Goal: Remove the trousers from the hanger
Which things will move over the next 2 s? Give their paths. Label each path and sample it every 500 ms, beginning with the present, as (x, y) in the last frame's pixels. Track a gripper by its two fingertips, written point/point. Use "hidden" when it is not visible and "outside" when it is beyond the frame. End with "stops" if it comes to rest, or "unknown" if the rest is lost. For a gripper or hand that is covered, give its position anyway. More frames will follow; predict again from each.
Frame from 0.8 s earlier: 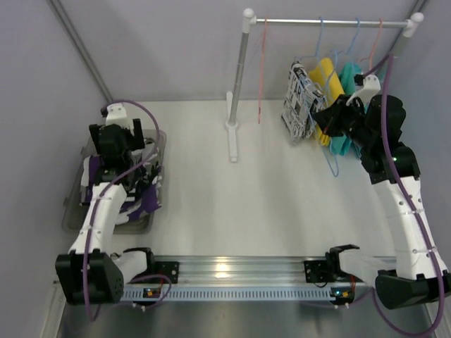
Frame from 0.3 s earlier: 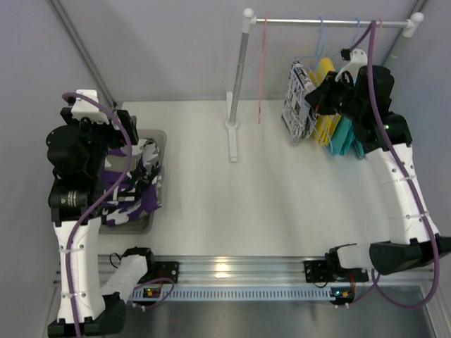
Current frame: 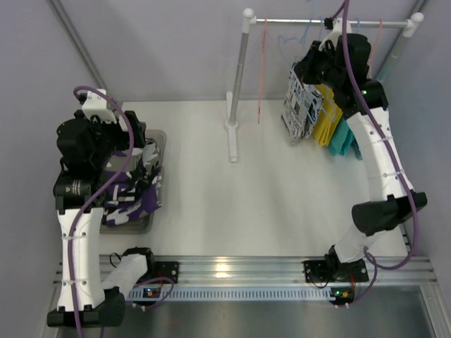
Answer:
empty light blue wire hanger: (305, 65) (288, 69) (279, 71) stops
robot's left gripper: (114, 123)/(144, 123) (116, 128)/(145, 128) (126, 129)/(153, 129) (160, 115)/(185, 120) (166, 120)/(193, 127)
robot's right gripper: (294, 68)/(294, 68) (273, 71)/(273, 71) (269, 82)/(278, 82) (298, 100)/(326, 96) (311, 130)/(339, 127)

